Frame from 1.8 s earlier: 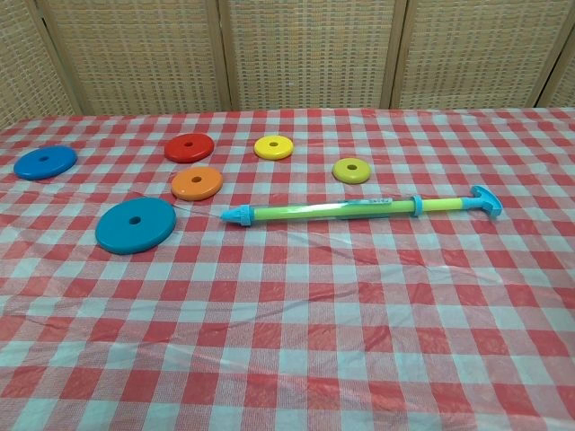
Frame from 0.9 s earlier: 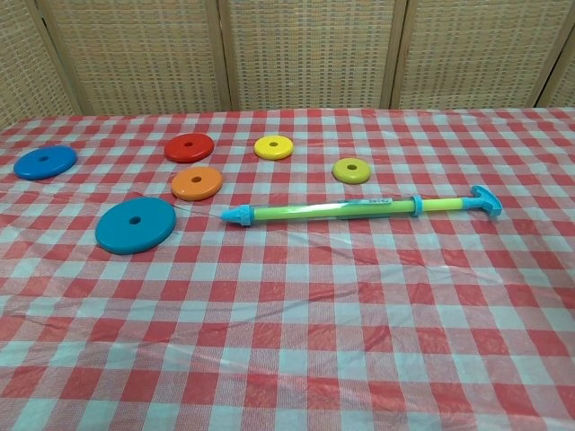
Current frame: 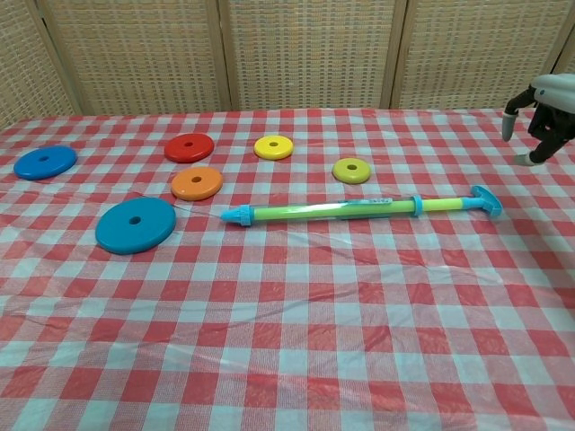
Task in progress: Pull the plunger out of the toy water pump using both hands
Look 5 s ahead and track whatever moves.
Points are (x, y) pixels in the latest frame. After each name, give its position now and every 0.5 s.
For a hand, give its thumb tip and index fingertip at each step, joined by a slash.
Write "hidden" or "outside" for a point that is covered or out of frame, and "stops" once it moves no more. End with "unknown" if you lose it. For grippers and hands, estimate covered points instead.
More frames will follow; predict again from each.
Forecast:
green and blue toy water pump: (362, 208) (362, 208) (362, 208) (362, 209) (359, 203) (351, 181) (342, 156) (343, 151) stops
left robot hand: outside outside outside outside outside outside (56, 163)/(85, 94) (139, 154)/(158, 111) (183, 162)/(200, 131) (203, 168)/(215, 139) (209, 173)/(221, 149)
right robot hand: (514, 160)/(506, 139) (500, 186)/(488, 168) (488, 202)/(477, 187) (479, 212)/(472, 196) (474, 205)/(471, 190) (472, 181)/(471, 167) (468, 160)/(470, 143) (467, 158)/(470, 141) (472, 158)/(476, 141) (480, 157)/(482, 140) (479, 156)/(480, 139)

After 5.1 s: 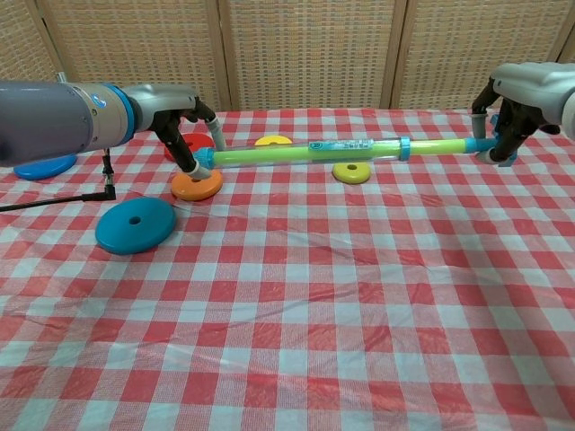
green and blue toy water pump: (346, 151) (346, 152) (347, 145) (349, 147) (350, 151) (354, 153) (351, 154) (341, 154) (331, 158) (343, 168) (356, 186)
left robot hand: (209, 174)/(222, 151) (220, 175)/(227, 154) (215, 168)/(218, 145) (210, 171)/(215, 145) (215, 171)/(221, 149) (217, 170)/(223, 150) (200, 172)/(204, 156) (162, 178)/(168, 164) (123, 188)/(129, 173) (99, 196)/(106, 182) (97, 196)/(112, 167)
right robot hand: (478, 155)/(479, 138) (477, 154)/(479, 136) (480, 152)/(483, 135) (482, 154)/(485, 136) (483, 157)/(486, 139) (487, 160)/(490, 142) (501, 161)/(505, 143) (520, 155)/(524, 138) (538, 150)/(543, 133) (558, 147)/(562, 130) (571, 154)/(563, 127)

